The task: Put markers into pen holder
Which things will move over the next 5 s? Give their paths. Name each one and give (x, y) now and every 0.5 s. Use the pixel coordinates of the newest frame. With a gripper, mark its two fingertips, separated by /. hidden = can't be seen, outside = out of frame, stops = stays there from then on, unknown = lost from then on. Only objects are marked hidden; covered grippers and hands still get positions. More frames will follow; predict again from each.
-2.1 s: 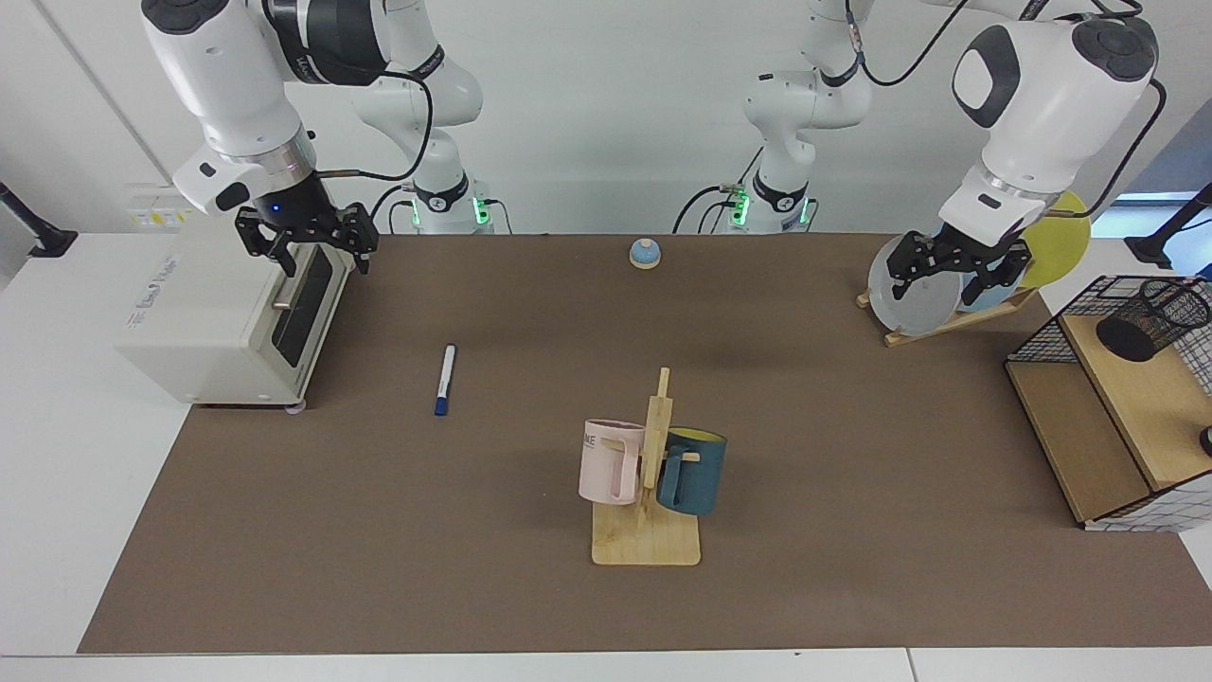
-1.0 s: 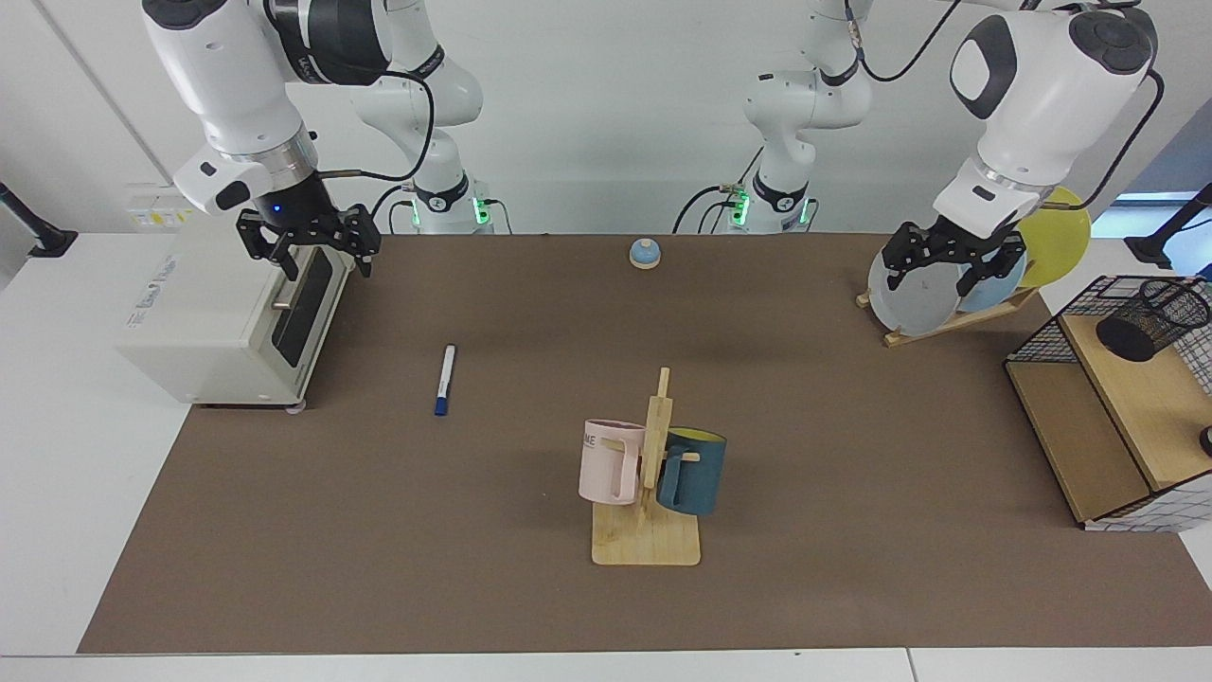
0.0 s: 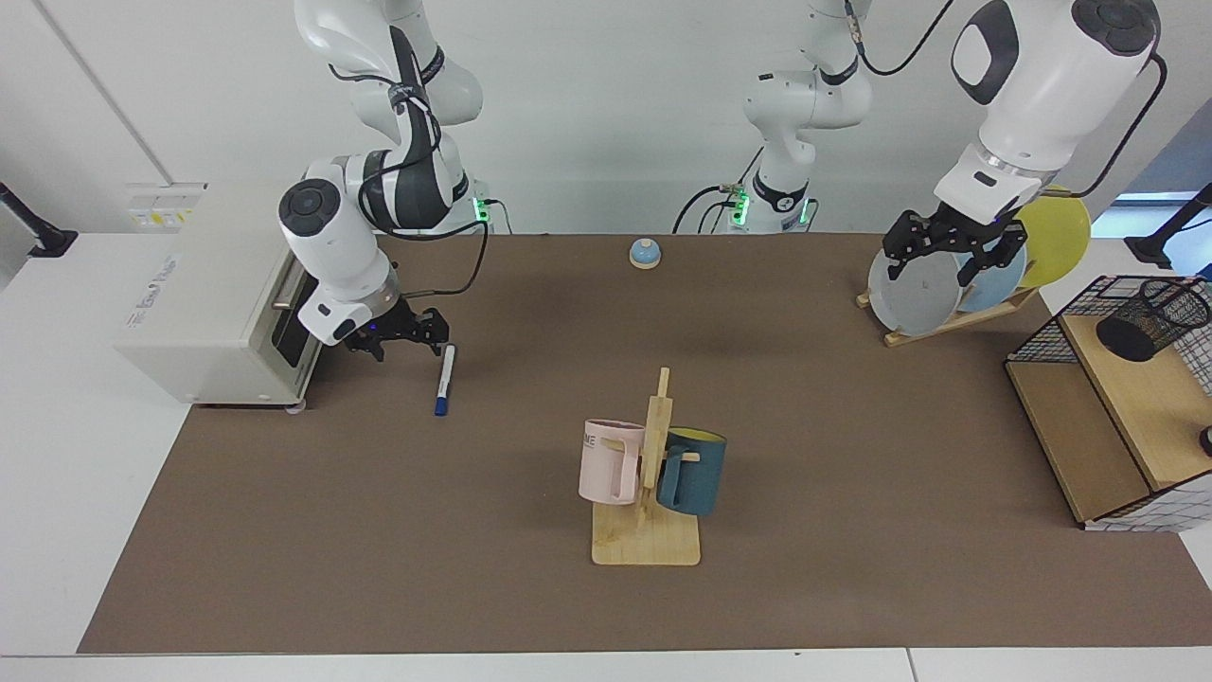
white marker with blue cap: (445, 379) (445, 379) (445, 379) (439, 380) (477, 347) (570, 301) (659, 281) (720, 286) (738, 292) stops
robot's left gripper: (894, 277)/(959, 283) (893, 277)/(959, 283) (893, 277)/(958, 283) (889, 277)/(955, 283) (887, 277)/(953, 283) (859, 265)/(923, 281) (840, 240)/(897, 276) (814, 236)/(845, 282) (769, 248)/(783, 294) (759, 269)/(765, 294) (762, 281)/(764, 290)
robot's right gripper: (385, 358)/(438, 352) (410, 383)/(459, 380) (416, 386)/(457, 385) (432, 389)/(441, 389) (471, 352)/(479, 354) (581, 287)/(586, 292) (658, 288)/(660, 295) (716, 293)/(716, 301) (731, 297)/(732, 304) stops

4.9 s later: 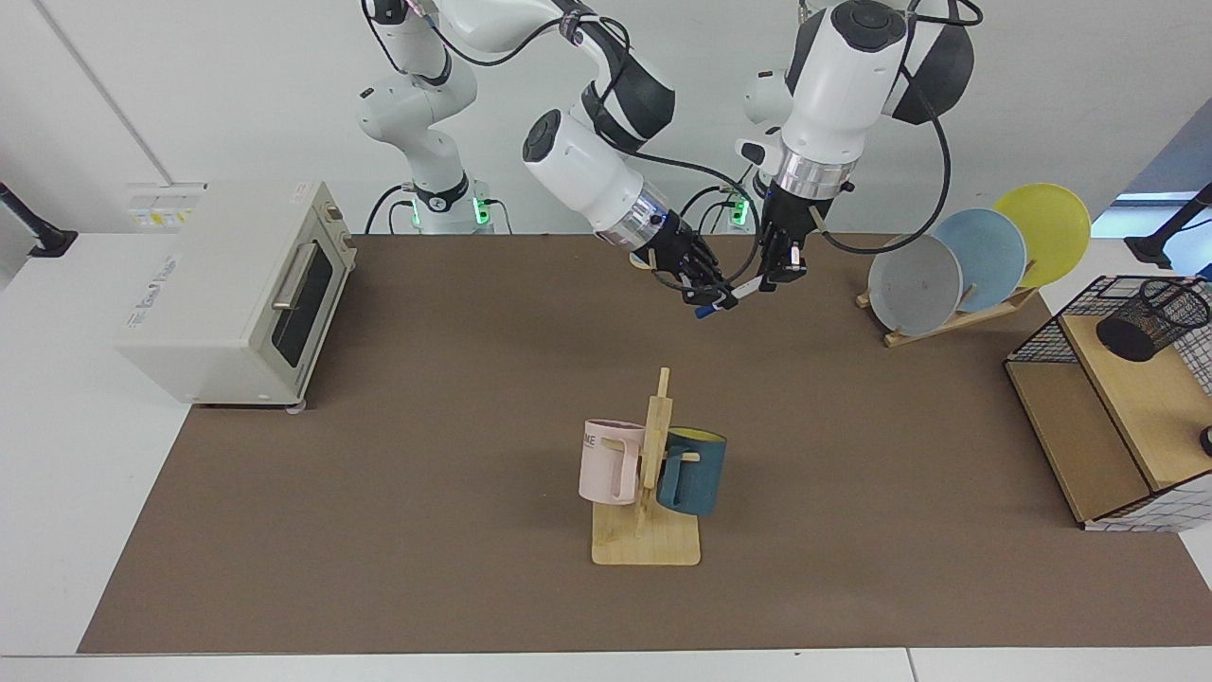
white marker with blue cap: (740, 292) (769, 300) (913, 314) (1054, 293) (1155, 268) (1191, 270) (1209, 277) (1188, 295) (1165, 312) stops
robot's left gripper: (762, 282)/(764, 290) (793, 287)/(796, 295) (935, 296)/(941, 305) (1098, 268)/(1106, 277) outside outside outside outside (1192, 242)/outside (1062, 277)/(1125, 318) (968, 321)/(1038, 347)
robot's right gripper: (732, 298)/(733, 305) (659, 283)/(684, 307) (490, 290)/(541, 309) (364, 309)/(431, 308) (315, 291)/(383, 288) (308, 275)/(374, 279) (303, 277)/(371, 277) (307, 278)/(374, 276) (318, 279)/(384, 275) (310, 278)/(377, 276) (308, 277)/(375, 275)

